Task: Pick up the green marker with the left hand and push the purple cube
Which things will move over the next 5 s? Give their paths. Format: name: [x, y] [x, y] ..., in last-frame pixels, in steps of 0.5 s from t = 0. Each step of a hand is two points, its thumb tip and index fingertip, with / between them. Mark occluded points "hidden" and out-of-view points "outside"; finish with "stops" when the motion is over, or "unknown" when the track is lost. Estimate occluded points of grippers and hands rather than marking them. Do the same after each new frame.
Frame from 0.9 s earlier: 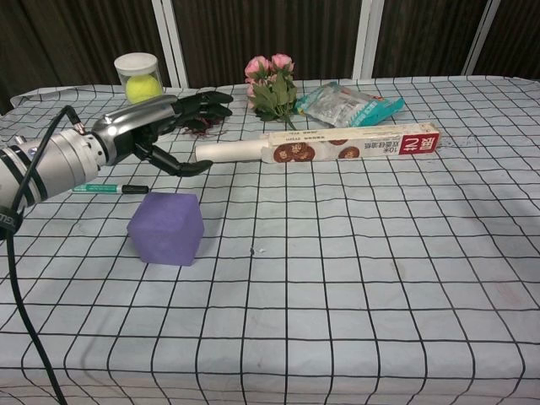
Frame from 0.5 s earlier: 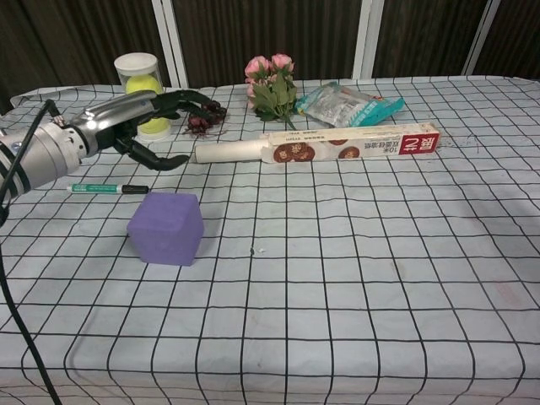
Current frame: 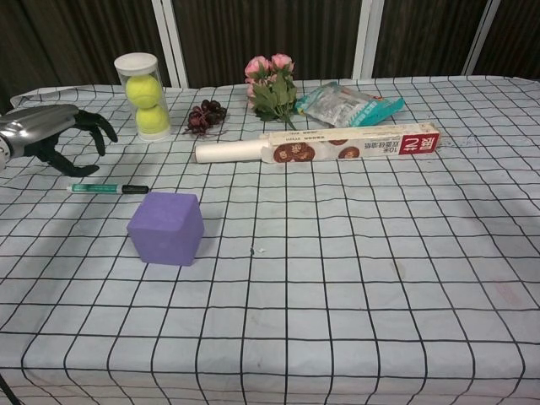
green marker with black cap: [108, 188] [108, 188] [108, 188] [107, 190] [106, 187] [72, 178] [75, 212] [97, 215] [135, 230] [163, 227] [141, 219]
purple cube: [166, 228] [166, 228] [166, 228] [166, 228] [166, 228] [166, 228] [166, 228] [175, 229] [216, 235] [240, 231] [251, 230]
silver and black robot hand: [98, 168]/[102, 154] [104, 188]/[104, 173] [103, 194]/[101, 180] [103, 196]/[97, 183] [101, 193]/[93, 181] [67, 186]/[58, 170] [69, 220]/[60, 203] [91, 223]/[82, 206] [130, 238]/[122, 220] [156, 236]/[148, 218] [134, 228]/[124, 210]

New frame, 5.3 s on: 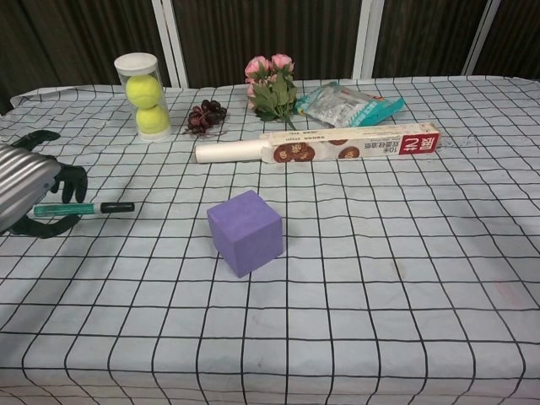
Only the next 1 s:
green marker with black cap: [82, 209] [70, 220] [71, 218]
silver and black robot hand: [78, 218]/[66, 202] [60, 226]/[65, 200] outside

